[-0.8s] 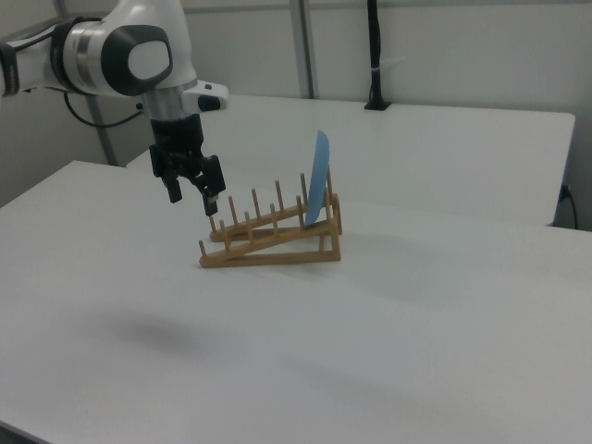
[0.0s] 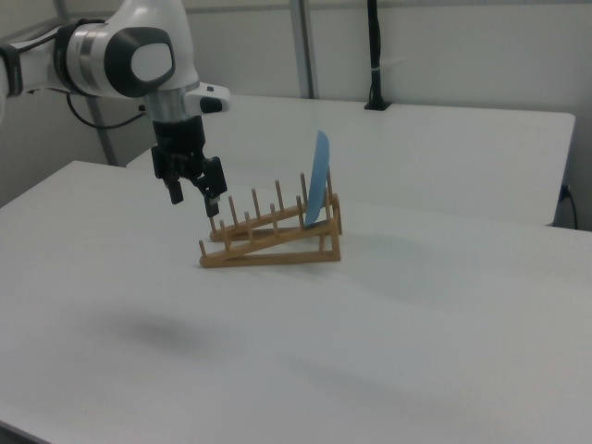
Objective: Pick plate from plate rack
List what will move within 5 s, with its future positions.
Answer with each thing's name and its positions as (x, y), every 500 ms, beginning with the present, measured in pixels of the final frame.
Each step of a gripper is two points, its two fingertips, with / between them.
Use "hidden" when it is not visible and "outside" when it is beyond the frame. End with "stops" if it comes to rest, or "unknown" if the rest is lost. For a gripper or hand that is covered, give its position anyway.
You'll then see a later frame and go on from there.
blue plate: (317, 179) (317, 179) (317, 179) (317, 179) (317, 179) (318, 179) (318, 178) (318, 170) (317, 129) (278, 177) (232, 242)
gripper: (213, 215)/(181, 203) (217, 213)/(181, 204) (239, 196)/(203, 187) (281, 155)/(244, 151) (316, 149)/(286, 154) (326, 146)/(307, 152) (332, 156)/(321, 160) (328, 148)/(326, 149) (328, 115)/(325, 116) (308, 102)/(306, 101) (264, 224)/(260, 222)

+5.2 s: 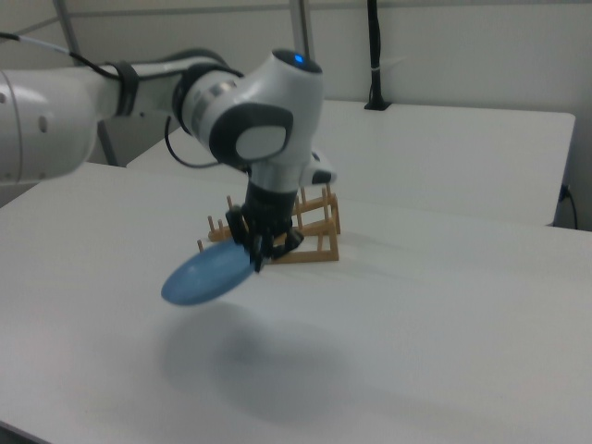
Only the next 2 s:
blue plate: (212, 272) (221, 294) (230, 317) (239, 340) (240, 340)
gripper: (259, 271)/(256, 269) (280, 326)/(276, 325) (313, 349)/(281, 341) (313, 278)/(270, 267) (238, 208)/(200, 200)

